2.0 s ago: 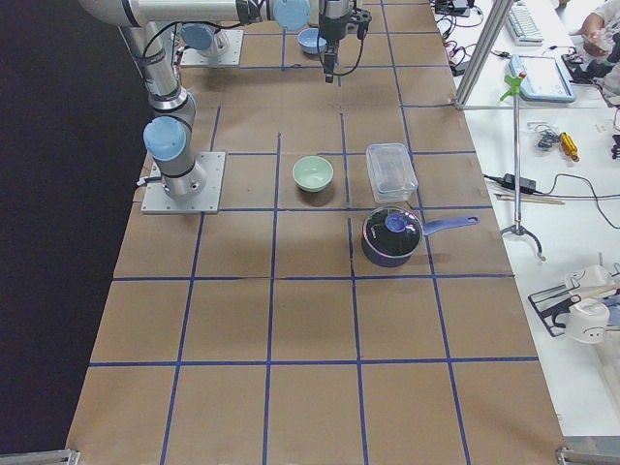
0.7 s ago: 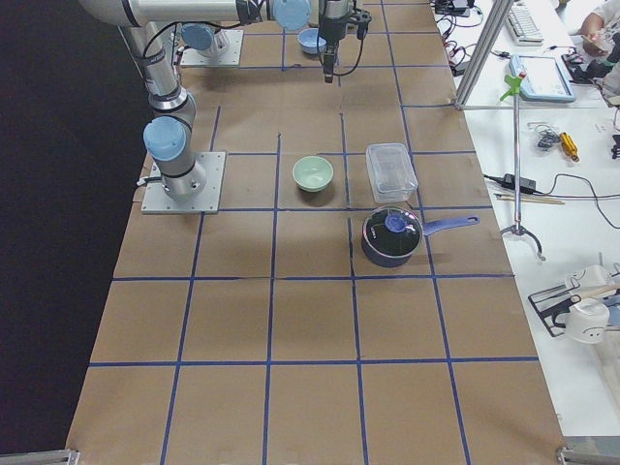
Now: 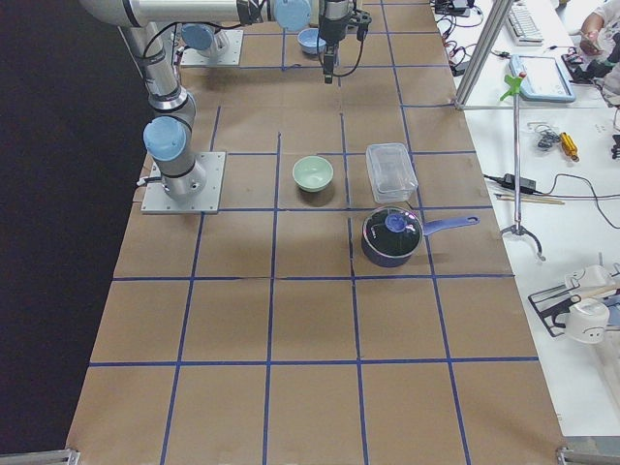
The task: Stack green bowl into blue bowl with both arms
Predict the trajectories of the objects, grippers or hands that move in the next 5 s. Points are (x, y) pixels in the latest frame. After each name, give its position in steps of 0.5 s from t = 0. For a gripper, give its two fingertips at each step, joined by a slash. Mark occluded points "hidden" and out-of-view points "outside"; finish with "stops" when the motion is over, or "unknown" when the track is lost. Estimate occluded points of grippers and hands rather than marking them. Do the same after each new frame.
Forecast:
blue bowl: (312, 41) (312, 41) (312, 41) (312, 41) (313, 41) (314, 41) (316, 41) (322, 44) (329, 49) (338, 70) (344, 89)
left gripper: (328, 83)/(329, 79) (328, 84)/(329, 80) (330, 86)/(331, 82) (334, 101)/(335, 97) (334, 127)/(335, 122) (329, 154)/(330, 148) (324, 180)/(325, 174) (318, 187)/(319, 181) (311, 190)/(312, 183) stops
right gripper: outside outside (316, 39)/(316, 34) (315, 43)/(316, 39) (315, 47)/(316, 43) (317, 47)/(318, 44) (318, 47)/(319, 44) (324, 52)/(325, 49) (331, 57)/(332, 54) (339, 79)/(340, 76) (346, 98)/(346, 95)

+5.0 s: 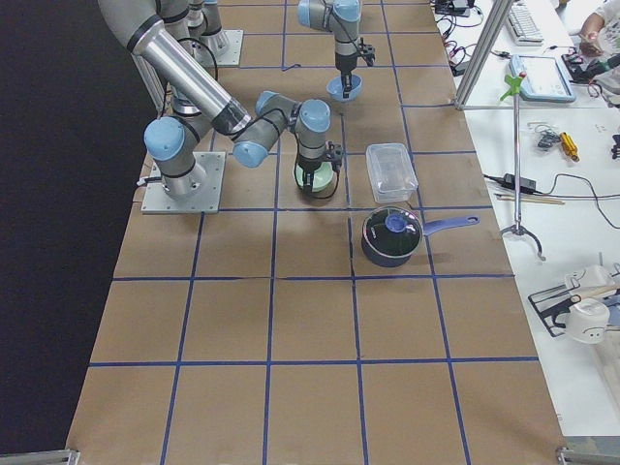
green bowl: (313, 173) (313, 172) (314, 171) (325, 153) (336, 134) (347, 116) (356, 92) (356, 81) (350, 84) (344, 87) (343, 89)
left gripper: (308, 191)/(309, 187) (311, 188)/(311, 185) (314, 186)/(314, 183) (323, 169)/(324, 166) (334, 151)/(334, 148) (344, 133)/(345, 130) (350, 106)/(351, 104) (350, 94)/(351, 91) (344, 95)/(345, 92) (338, 96)/(339, 93) (338, 91)/(340, 88)

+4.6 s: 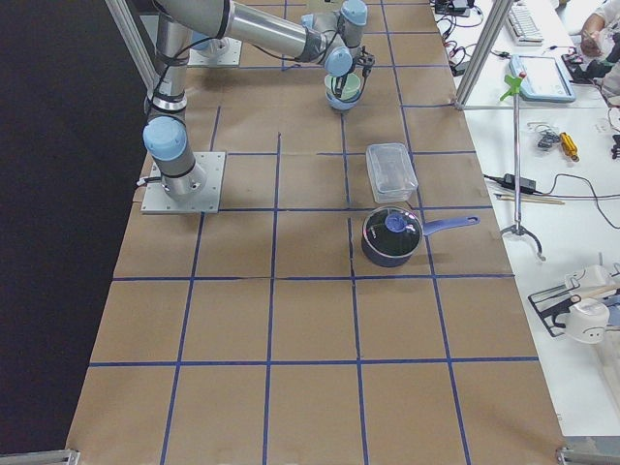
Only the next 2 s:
left gripper: (337, 96)/(338, 93) (339, 90)/(340, 87) (341, 85)/(342, 81) (339, 81)/(341, 77) (328, 82)/(329, 78)

